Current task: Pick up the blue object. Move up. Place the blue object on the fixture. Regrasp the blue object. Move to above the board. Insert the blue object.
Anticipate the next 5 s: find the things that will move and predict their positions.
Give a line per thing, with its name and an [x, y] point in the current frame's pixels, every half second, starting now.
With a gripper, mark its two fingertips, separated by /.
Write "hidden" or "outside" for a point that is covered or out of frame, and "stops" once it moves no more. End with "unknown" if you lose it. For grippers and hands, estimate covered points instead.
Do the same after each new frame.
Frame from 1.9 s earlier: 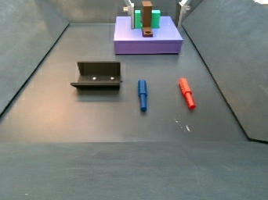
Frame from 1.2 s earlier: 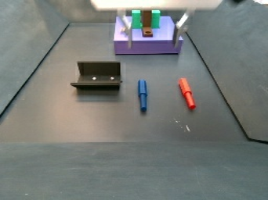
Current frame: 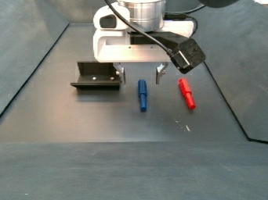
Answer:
blue peg: [143, 95] [143, 95] [143, 95] [146, 96] [147, 92] [147, 88] [150, 79] [137, 71] [122, 64] [113, 51] [105, 50]
gripper: [123, 81]/[154, 82] [127, 86]/[157, 86] [133, 89]/[152, 89] [137, 90]/[151, 90] [140, 91]/[154, 90] [139, 90]/[153, 90] [140, 75]/[155, 75] [129, 65]/[143, 66] [115, 56]/[130, 58] [105, 41]/[119, 43] [97, 40]/[112, 41]

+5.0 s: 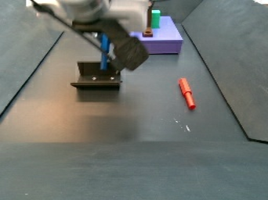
blue peg: [105, 50] [100, 65] stops
gripper: [97, 40]/[112, 41] [94, 55]/[107, 56] [87, 47]/[116, 49] [74, 26]/[105, 33] [69, 26]/[101, 34] [68, 28]/[101, 34] [71, 25]/[106, 31] [77, 32]/[109, 38] [75, 42]/[106, 47] [73, 47]/[104, 51] [80, 52]/[110, 55]

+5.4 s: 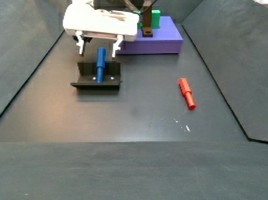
blue peg: [100, 64] [99, 64] [98, 63] [99, 63] [99, 58] [95, 35] hidden hidden hidden hidden hidden
gripper: [82, 55]/[112, 58] [89, 57]/[108, 59] [91, 56]/[104, 58] [91, 55]/[104, 56] [94, 57]/[107, 58] [86, 17]/[101, 19] outside outside outside outside outside

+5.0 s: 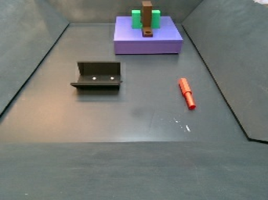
blue peg: hidden hidden hidden [142, 1] [141, 2] [142, 3] [143, 2] [144, 2] [144, 5] [144, 6] hidden
gripper: outside outside outside outside outside outside outside outside outside [137, 3]/[147, 3] [137, 10]/[147, 9]

